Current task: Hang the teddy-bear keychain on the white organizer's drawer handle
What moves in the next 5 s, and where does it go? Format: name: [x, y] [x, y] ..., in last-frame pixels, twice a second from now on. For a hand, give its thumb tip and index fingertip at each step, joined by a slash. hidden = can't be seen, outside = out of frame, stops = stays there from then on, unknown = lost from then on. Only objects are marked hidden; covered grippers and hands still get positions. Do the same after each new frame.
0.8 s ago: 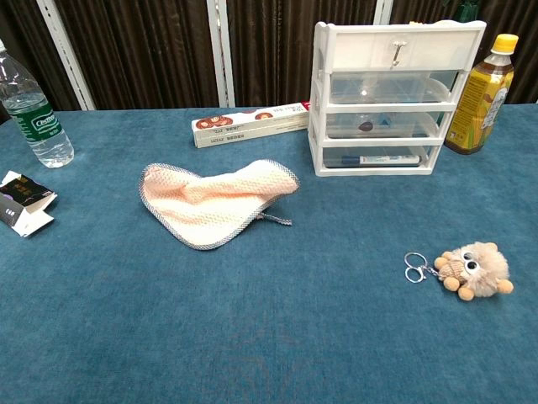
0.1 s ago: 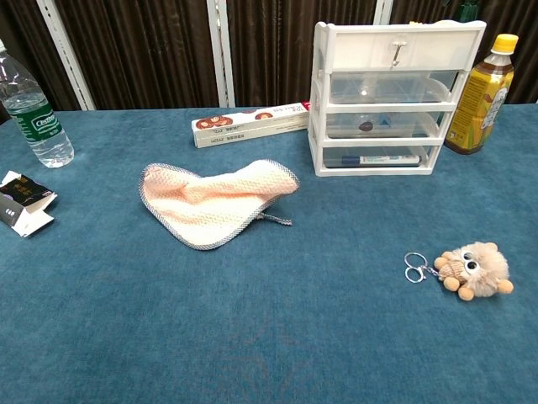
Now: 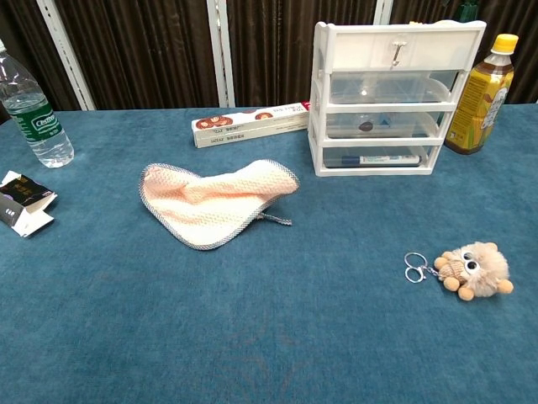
teddy-bear keychain: [467, 270] [467, 270] [467, 270] [467, 270] [467, 270] [468, 270] [468, 272] [466, 274] [457, 267] [433, 242] [415, 186]
five-fingered robot hand: outside [536, 173]/[527, 132] [425, 255]/[418, 223] [416, 265]/[412, 240] [409, 273]/[408, 254] [414, 274]/[415, 260] [416, 275]/[416, 265] [411, 274]/[413, 267] [407, 243]/[413, 237] [412, 196]/[418, 190] [415, 136]/[422, 130]

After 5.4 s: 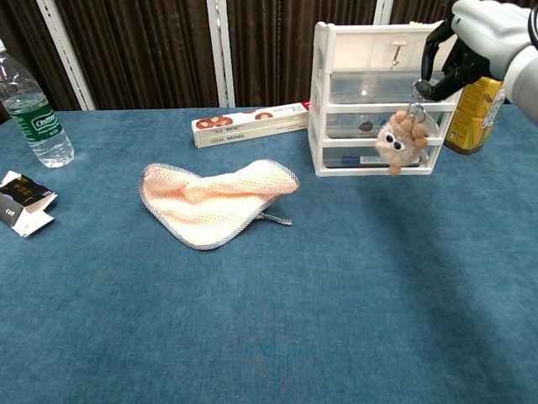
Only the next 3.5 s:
teddy-bear keychain: [402, 136] [400, 104] [391, 88] [392, 78] [395, 84] [392, 107] [385, 119] [387, 119]
five-fingered robot hand: [418, 85]/[425, 80] [416, 49]/[424, 43] [408, 28]/[416, 23] [403, 20]/[411, 14] [403, 29]/[411, 23] [406, 70]/[411, 50] [425, 102]/[432, 42] outside

